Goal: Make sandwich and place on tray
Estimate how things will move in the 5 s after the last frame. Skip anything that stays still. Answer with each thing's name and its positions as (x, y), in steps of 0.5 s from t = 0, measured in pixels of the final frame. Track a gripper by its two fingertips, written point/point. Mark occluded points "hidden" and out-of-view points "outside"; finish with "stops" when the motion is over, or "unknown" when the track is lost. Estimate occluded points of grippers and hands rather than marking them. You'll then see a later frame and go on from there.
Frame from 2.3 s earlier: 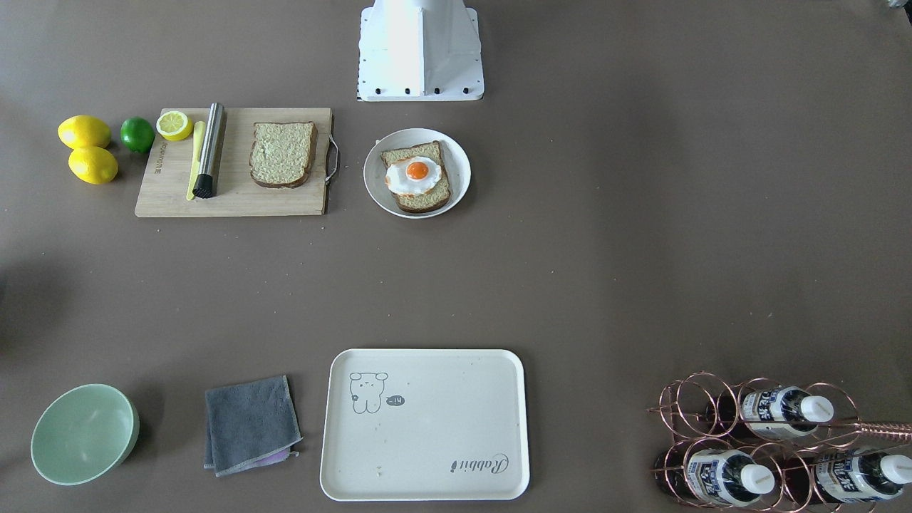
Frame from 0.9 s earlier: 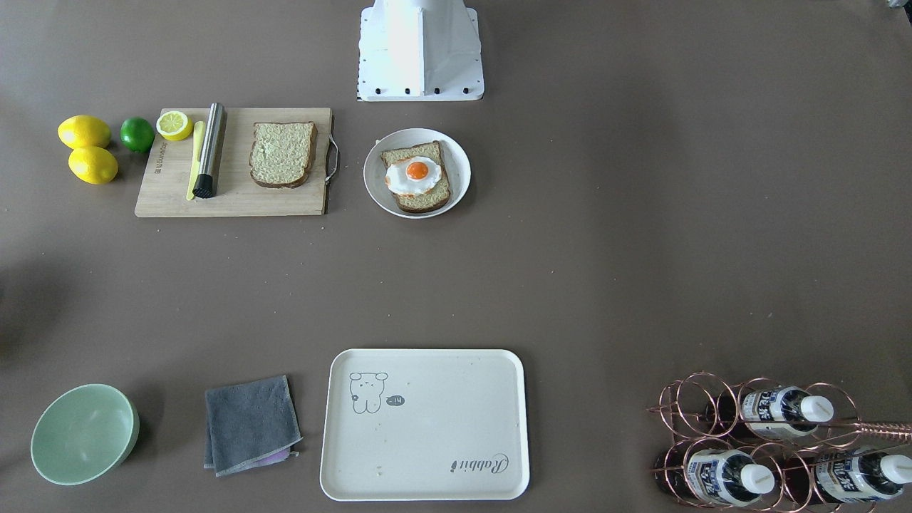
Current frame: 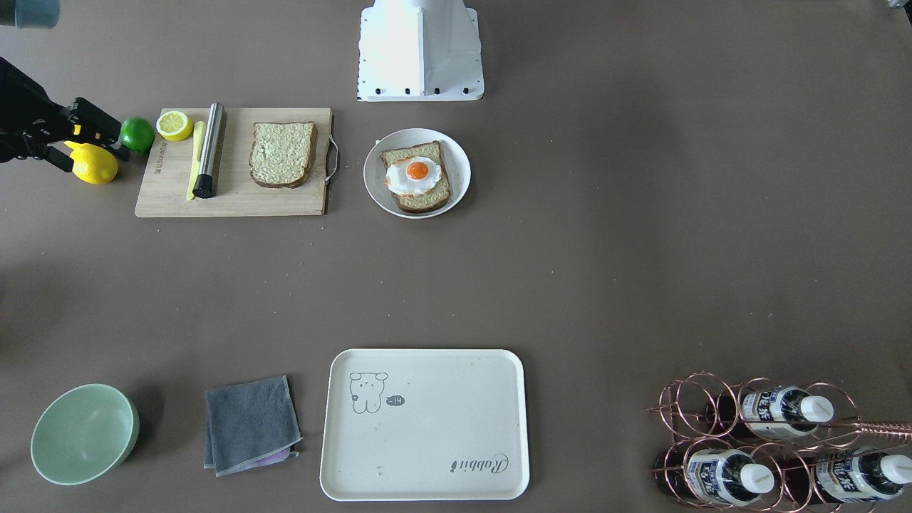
plain bread slice: (282, 154) (282, 154) (282, 154) (285, 153) (290, 152) (315, 151) (383, 149) (414, 156) stops
robot's left gripper: outside/(911, 136) outside/(904, 138) outside/(904, 138) outside/(904, 138) outside/(904, 138) outside/(903, 137) outside/(900, 138) outside/(900, 138) outside/(895, 136) outside/(894, 135) outside/(886, 139)
robot's right gripper: (162, 158)/(111, 167) (240, 149)/(200, 155) (271, 146)/(239, 150) (271, 153)/(244, 157) (261, 158)/(257, 158) (293, 142)/(289, 143) (367, 143)/(364, 144) (392, 156)/(390, 158) (389, 166)/(387, 167) stops

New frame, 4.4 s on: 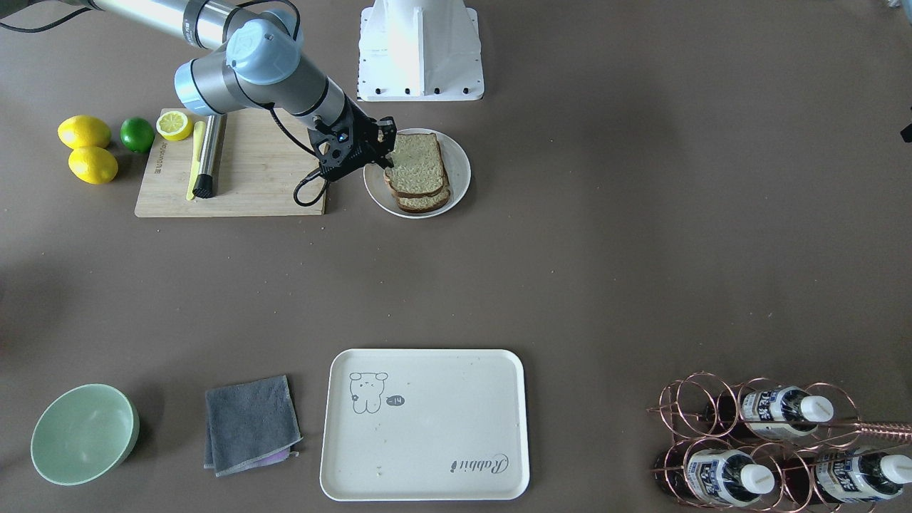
plain bread slice: (415, 164) (414, 163) (413, 161) (413, 161) (413, 161) (413, 161) (413, 161) (413, 160) (413, 160) (407, 151) (416, 195)
round white plate: (416, 172) (416, 172) (416, 172) (416, 172) (416, 172) (416, 172) (416, 172) (415, 171) (415, 170) (412, 163) (423, 209)
bread slice with fried egg: (418, 177) (418, 177) (418, 177) (418, 177) (418, 177) (418, 177) (417, 177) (417, 175) (416, 174) (411, 167) (421, 214)
robot's left gripper: outside/(894, 135) outside/(892, 137) (859, 162)/(814, 163) (692, 181)/(652, 184) (562, 163)/(524, 166) (504, 148)/(470, 150) (480, 149)/(450, 150) (475, 155)/(448, 156) (466, 158)/(449, 159) (456, 163)/(455, 163) (467, 187)/(465, 187)
robot's right gripper: (391, 164)/(388, 166) (393, 166)/(388, 168) (395, 171)/(360, 188) (338, 187)/(289, 201) (208, 206)/(157, 222) (122, 206)/(67, 224) (105, 203)/(50, 221) stops

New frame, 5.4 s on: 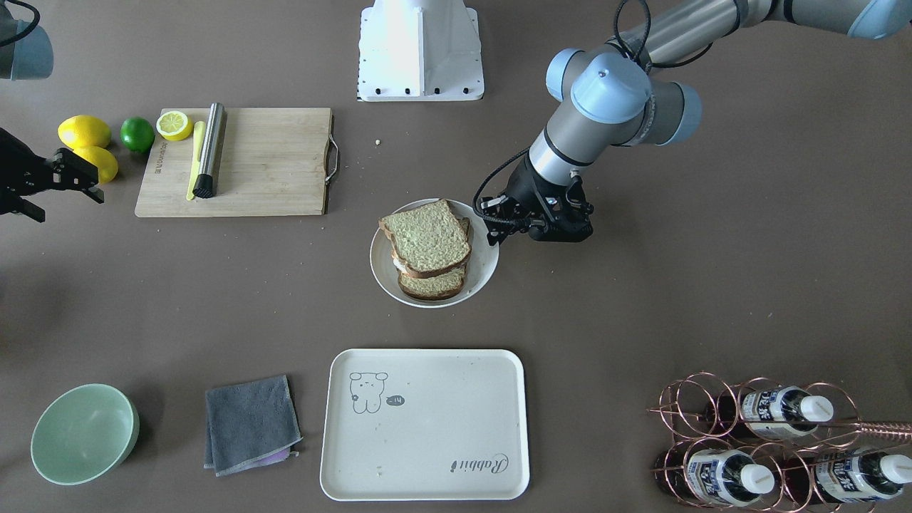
plain bread slice: (426, 238) (429, 320) (430, 368) (429, 387) (425, 394) (424, 400) (422, 405) stops
round white plate: (433, 252) (439, 335) (441, 384) (440, 402) (436, 410) stops
bread slice with fried egg: (430, 258) (435, 340) (437, 389) (436, 407) (433, 414) stops
robot's left gripper: (488, 242)/(486, 242) (498, 323)/(496, 323) (498, 373)/(496, 373) (496, 386)/(494, 386) (493, 392)/(491, 392) (520, 383)/(491, 386) (577, 330)/(539, 334) (734, 261)/(683, 256) (897, 215)/(842, 201) outside/(911, 161) outside
robot's right gripper: (101, 200)/(46, 217) (104, 197)/(49, 215) (112, 196)/(58, 215) (117, 194)/(63, 214) (121, 194)/(67, 214) (122, 194)/(68, 214) (122, 198)/(67, 219) (86, 207)/(28, 224) (17, 207)/outside outside outside

